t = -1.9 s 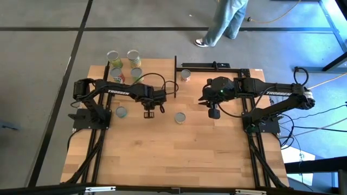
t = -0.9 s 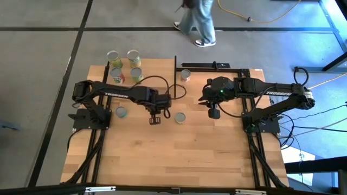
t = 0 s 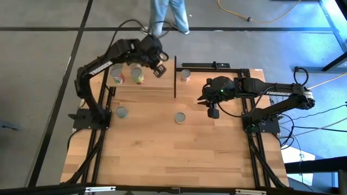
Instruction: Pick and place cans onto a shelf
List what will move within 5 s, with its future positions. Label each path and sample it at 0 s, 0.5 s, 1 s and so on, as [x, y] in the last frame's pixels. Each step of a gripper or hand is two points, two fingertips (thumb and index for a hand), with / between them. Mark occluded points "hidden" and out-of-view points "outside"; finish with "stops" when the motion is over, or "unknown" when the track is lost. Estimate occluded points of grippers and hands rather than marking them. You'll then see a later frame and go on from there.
robot's left gripper: [158, 63]/[158, 63] [158, 65]/[158, 65] [158, 69]/[158, 69] [157, 67]/[158, 68] [161, 70]/[161, 71] [155, 74]/[155, 74] [155, 71]/[155, 71] [154, 67]/[154, 67] [156, 68]/[156, 68] [159, 75]/[159, 75] [153, 82]/[153, 82]
robot's right gripper: [198, 103]/[197, 100] [197, 103]/[197, 100] [198, 103]/[197, 100] [198, 103]/[197, 100] [198, 103]/[197, 100] [198, 103]/[197, 100] [198, 103]/[197, 100] [198, 103]/[197, 100] [198, 103]/[197, 100] [199, 91]/[200, 88] [190, 86]/[191, 84]

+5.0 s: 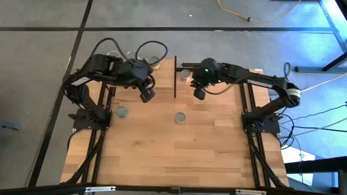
pink-labelled small can: [186, 76] [186, 76] [185, 76] [185, 75] [185, 75] [185, 75] [187, 71] [184, 64] [177, 58] [170, 60] [166, 69]
hand on the right: outside outside [212, 190]/[209, 181] [210, 186]/[207, 177] [208, 183]/[205, 174] [208, 184]/[206, 176] [213, 187]/[212, 179] outside outside outside outside
robot's left gripper: [153, 82]/[153, 82] [139, 73]/[139, 73] [137, 67]/[137, 67] [136, 61]/[136, 61] stops
robot's right gripper: [190, 86]/[191, 84] [189, 80]/[189, 77] [189, 79]/[189, 77] [187, 79]/[186, 77] [187, 78]/[187, 75] [185, 79]/[185, 77] [188, 78]/[188, 78] [195, 69]/[195, 69] [187, 54]/[187, 53] [171, 65]/[171, 65] [165, 76]/[165, 75]

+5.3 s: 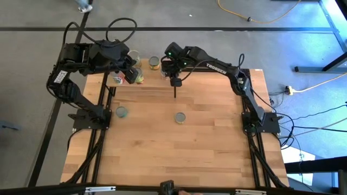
pink-labelled small can: [165, 73] [165, 72] [165, 71] [164, 70] [165, 67] [167, 63] stops
robot's left gripper: [136, 62]/[136, 62] [136, 62]/[136, 62] [137, 63]/[137, 63] [137, 63]/[137, 63] [137, 63]/[137, 63] [137, 63]/[137, 63] [139, 69]/[139, 70] [143, 90]/[143, 93] [165, 110]/[163, 112] [177, 119]/[175, 121] [177, 121]/[176, 123]
robot's right gripper: [166, 76]/[166, 75] [165, 72]/[165, 69] [161, 82]/[161, 82] [162, 78]/[162, 78] [164, 71]/[164, 71] [166, 70]/[166, 70] [165, 69]/[165, 69] [181, 59]/[181, 59] [203, 58]/[203, 58] [208, 61]/[208, 61] [209, 60]/[209, 60]

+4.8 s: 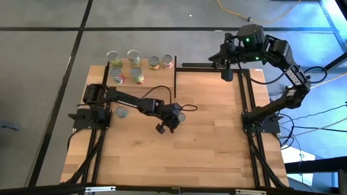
robot's left gripper: [178, 122]/[177, 123] [178, 120]/[176, 122] [177, 121]/[176, 122] [176, 121]/[176, 121] [175, 97]/[175, 97] [164, 83]/[164, 83] [169, 85]/[169, 85] [169, 82]/[169, 82] [169, 80]/[169, 81] stops

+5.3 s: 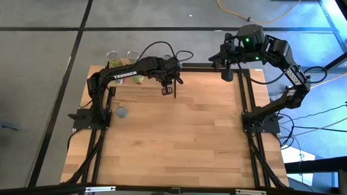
robot's left gripper: [170, 80]/[170, 81] [160, 86]/[160, 88] [138, 97]/[139, 97] [123, 110]/[124, 111] [123, 114]/[125, 115] [123, 113]/[124, 114] [122, 114]/[123, 115] [122, 114]/[124, 115] [121, 114]/[122, 115] [120, 114]/[121, 114] [119, 116]/[120, 117]

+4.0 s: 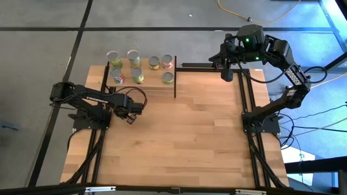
robot's left gripper: [121, 114]/[122, 115] [120, 114]/[121, 114] [119, 116]/[120, 117] [120, 116]/[121, 117] [127, 118]/[127, 118] [141, 93]/[141, 93] [158, 84]/[158, 84] [157, 82]/[157, 82] stops

